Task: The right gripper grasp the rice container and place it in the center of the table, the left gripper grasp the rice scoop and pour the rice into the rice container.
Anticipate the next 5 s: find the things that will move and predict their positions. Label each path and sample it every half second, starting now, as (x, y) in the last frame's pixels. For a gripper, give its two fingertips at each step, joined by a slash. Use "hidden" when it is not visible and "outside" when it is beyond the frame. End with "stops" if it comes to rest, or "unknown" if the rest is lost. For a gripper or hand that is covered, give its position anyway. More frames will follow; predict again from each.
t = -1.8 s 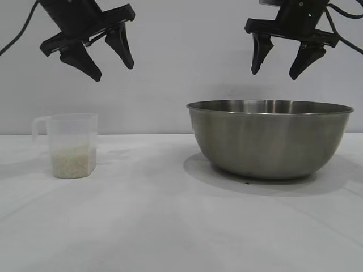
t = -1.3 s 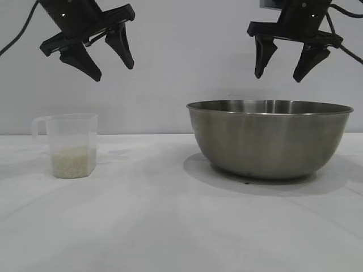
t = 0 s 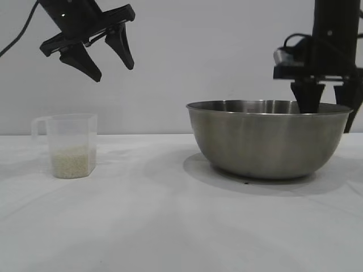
steel bowl: (269, 138) (252, 137) (216, 139) (204, 142) stops
left gripper: (99, 80)/(131, 69) (98, 82)/(131, 70) (98, 82)/(130, 71) (98, 82)/(130, 71) (98, 82)/(130, 71) (98, 82)/(130, 71) (98, 82)/(130, 71) (97, 83)/(130, 72) (96, 84)/(129, 73) (95, 85)/(128, 74) (73, 65)/(106, 59)
right gripper: (311, 129)/(346, 133) (313, 137)/(321, 137) (279, 142)/(287, 144) (271, 138)/(291, 140) (299, 101)/(334, 100) (339, 63)/(362, 59) outside outside outside outside outside

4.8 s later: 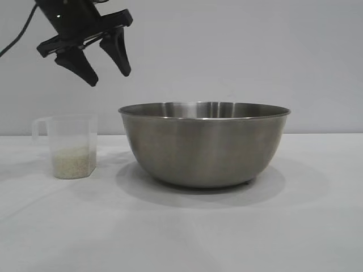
left gripper: (94, 86)/(128, 75) (60, 53)/(94, 49) outside outside outside outside outside outside outside (19, 139)/(8, 112) (31, 132)/(24, 108)

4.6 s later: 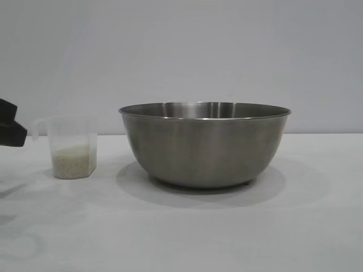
clear plastic measuring cup: (70, 145) (71, 145) (79, 145) (87, 145) (95, 144) (117, 62) (153, 38) (166, 49) (168, 53) (172, 54) (176, 53)
left gripper: (26, 138)/(16, 113) (33, 130)/(27, 106) (49, 127)/(45, 111) (66, 125)/(62, 116) (82, 123)/(79, 121) (100, 48)/(100, 42) (147, 14)/(148, 8) (169, 19)/(174, 11) (175, 23)/(183, 15) (187, 23)/(196, 16) (197, 22)/(208, 14)

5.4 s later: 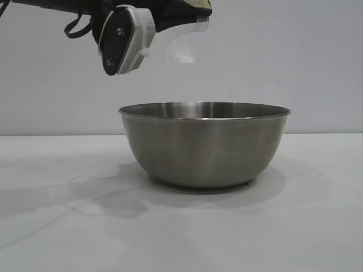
clear plastic measuring cup: (176, 50) (183, 43) (146, 50) (109, 56) (82, 81) (75, 123) (78, 137) (83, 139) stops
left gripper: (200, 19)/(212, 11) (200, 14)/(211, 5) (158, 25)/(164, 19) (115, 37)/(117, 33) (84, 66)/(83, 63) (75, 108)/(74, 105) (68, 123)/(68, 118) (51, 135)/(53, 123) (51, 108)/(48, 88) outside outside

